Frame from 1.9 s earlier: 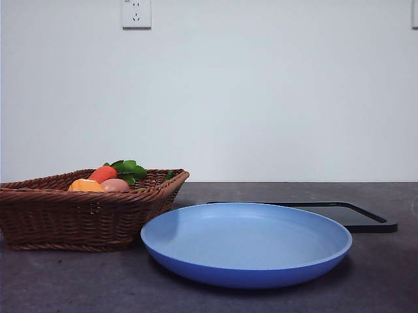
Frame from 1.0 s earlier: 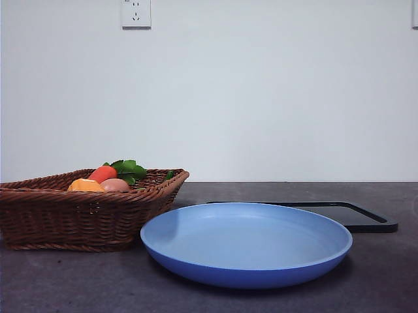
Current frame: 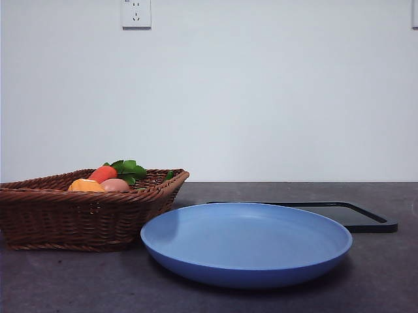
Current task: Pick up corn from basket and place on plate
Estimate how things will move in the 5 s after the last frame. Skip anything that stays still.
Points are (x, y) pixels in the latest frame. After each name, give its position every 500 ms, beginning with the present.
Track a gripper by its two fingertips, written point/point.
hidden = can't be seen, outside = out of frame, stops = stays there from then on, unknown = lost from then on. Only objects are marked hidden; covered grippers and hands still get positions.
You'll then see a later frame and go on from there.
blue plate: (246, 245) (246, 245) (246, 245) (246, 245) (246, 245) (273, 245) (322, 179) (356, 94) (352, 92) (349, 96) (307, 129)
orange-yellow corn cob: (86, 194) (86, 194) (86, 194) (86, 194) (86, 194) (86, 194) (86, 194) (86, 194) (86, 194) (94, 190) (173, 126)
left gripper: outside outside outside outside outside outside outside (58, 170)/(107, 157) (64, 206)/(111, 203) (81, 198)/(115, 196) (157, 137)/(197, 127)
right gripper: outside outside outside outside (315, 222)/(334, 231) (343, 229)/(350, 231) outside outside outside outside outside

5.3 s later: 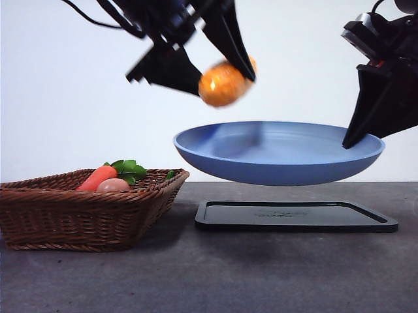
blue plate: (279, 153) (273, 148) (274, 151) (279, 145) (279, 170) (278, 195) (277, 203) stops
orange-yellow corn cob: (227, 82) (245, 126) (263, 137) (291, 136) (291, 165) (286, 191) (285, 198) stops
left gripper: (209, 94)/(253, 80) (226, 135)/(273, 128) (235, 145)/(291, 134) (241, 83)/(287, 55) (235, 69)/(278, 39) (230, 70)/(272, 41) (230, 70)/(272, 41) (229, 71)/(264, 46) (231, 70)/(250, 57) (242, 57)/(247, 53) (250, 44)/(253, 40)
right gripper: (345, 147)/(351, 149) (340, 143)/(346, 145) (340, 143)/(346, 146) (346, 137)/(351, 140) (338, 165)/(343, 168) (331, 192)/(337, 195) (339, 173)/(354, 181) (365, 85)/(387, 99) (385, 26)/(399, 36) (383, 41)/(390, 43) (369, 35)/(376, 39)

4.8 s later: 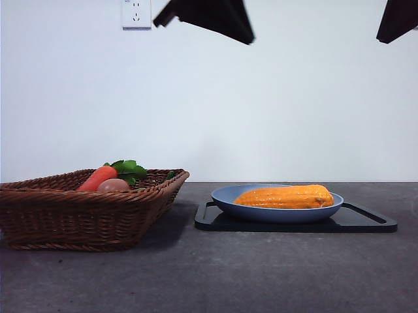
right gripper: (378, 40)/(385, 43) (358, 30)/(365, 34) (340, 16)/(345, 20) (328, 3)/(332, 7) outside outside outside outside outside outside outside

